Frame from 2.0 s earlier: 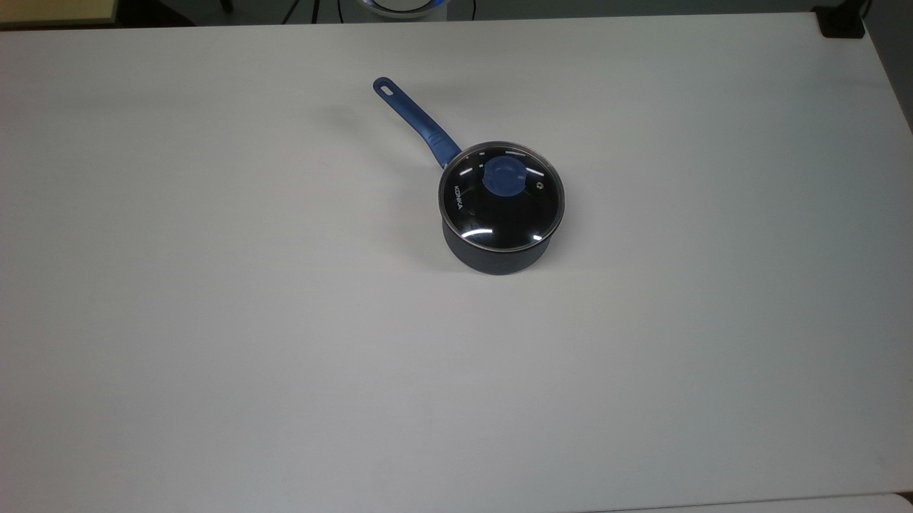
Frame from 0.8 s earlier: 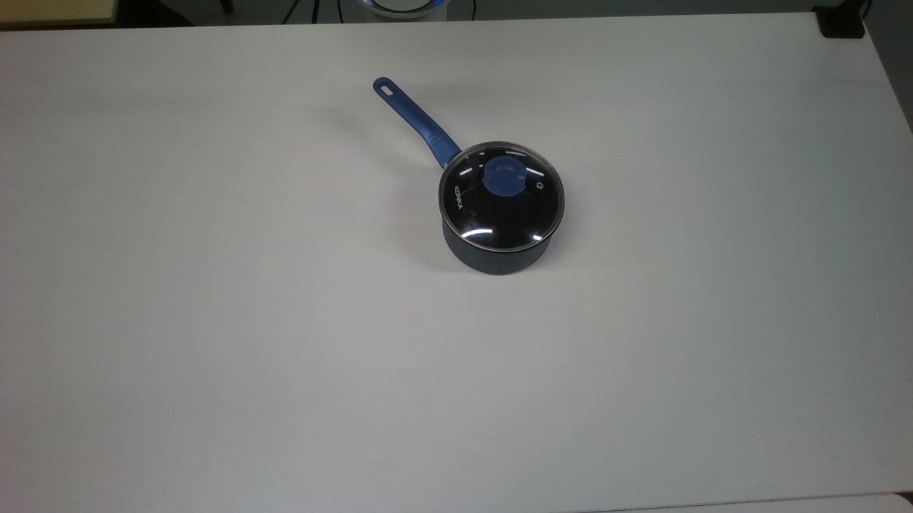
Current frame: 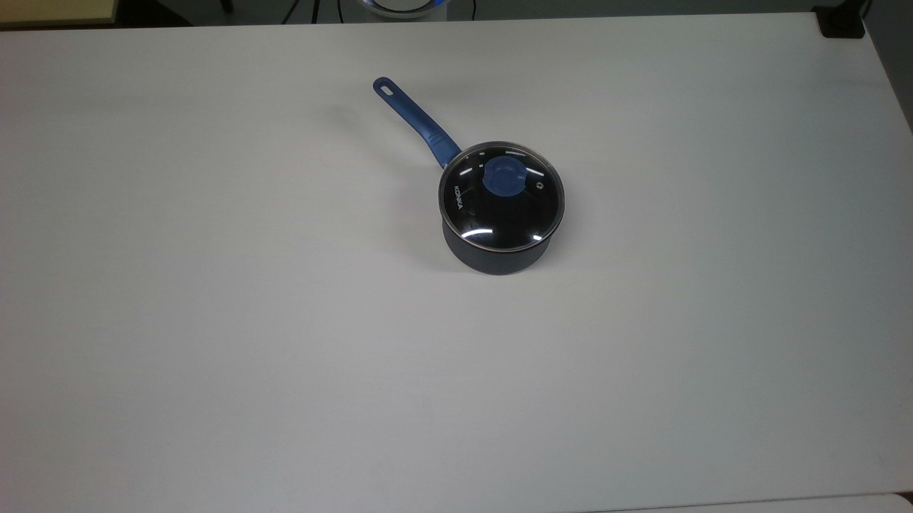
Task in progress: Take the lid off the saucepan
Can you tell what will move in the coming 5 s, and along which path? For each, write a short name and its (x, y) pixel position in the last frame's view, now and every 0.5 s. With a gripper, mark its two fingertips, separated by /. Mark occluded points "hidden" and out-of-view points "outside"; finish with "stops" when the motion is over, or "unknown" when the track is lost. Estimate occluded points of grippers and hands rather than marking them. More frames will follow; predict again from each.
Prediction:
gripper: outside outside (311, 17)/(382, 43) (408, 74)/(467, 108) (436, 114)/(487, 150) (454, 135)/(508, 168) (454, 156)/(523, 169) (423, 169)/(496, 175) (442, 170)/(512, 175) (467, 180)/(534, 183) (477, 186)/(529, 188)

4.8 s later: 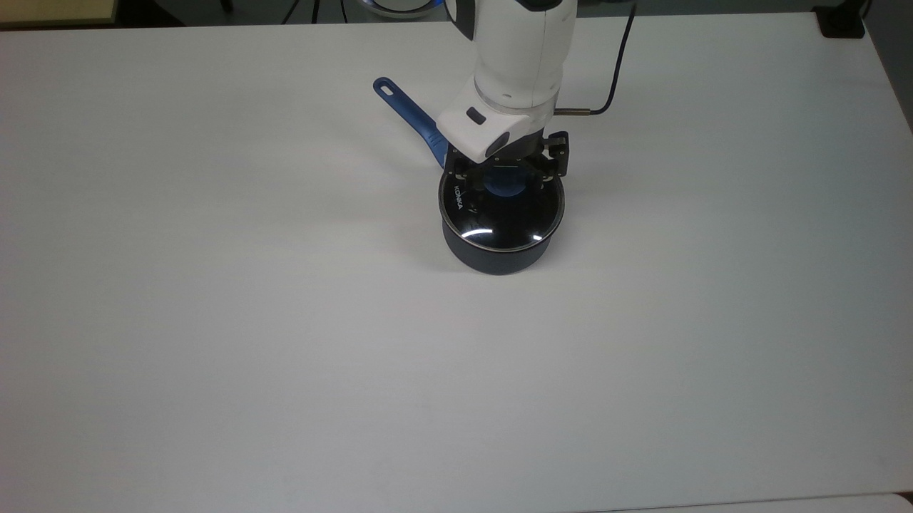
glass lid with blue knob: (502, 195) (498, 192) (494, 188) (488, 178) (463, 173) (384, 186) (315, 197) (311, 197) (311, 192) (311, 187) (306, 177)
gripper: (471, 184)/(535, 186) (482, 187)/(524, 188) (481, 180)/(520, 181) (480, 169)/(520, 171) (454, 164)/(494, 168) (365, 168)/(403, 176) (298, 190)/(334, 201) (298, 191)/(333, 199) (301, 184)/(335, 191) (299, 180)/(332, 184) (288, 168)/(321, 169)

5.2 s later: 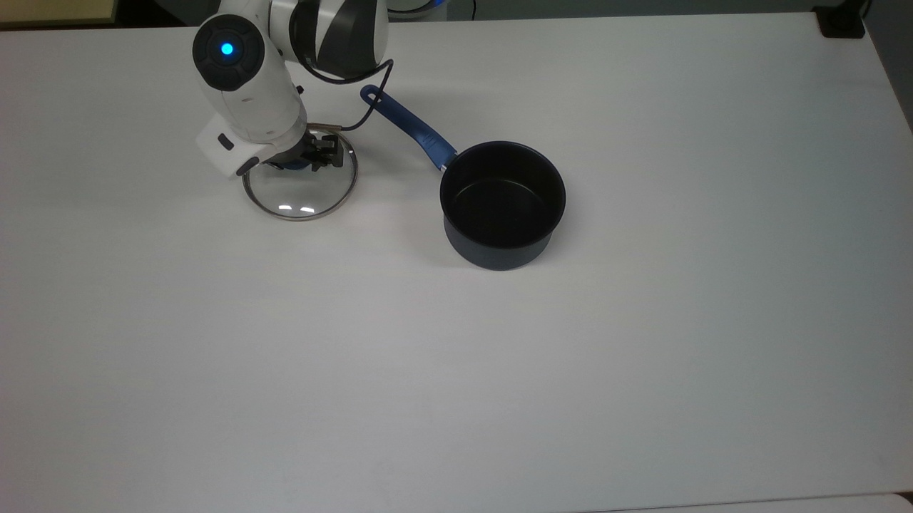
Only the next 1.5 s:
gripper: (283, 163)/(317, 164) (264, 151)/(320, 151) (267, 129)/(334, 132) (345, 89)/(417, 93)

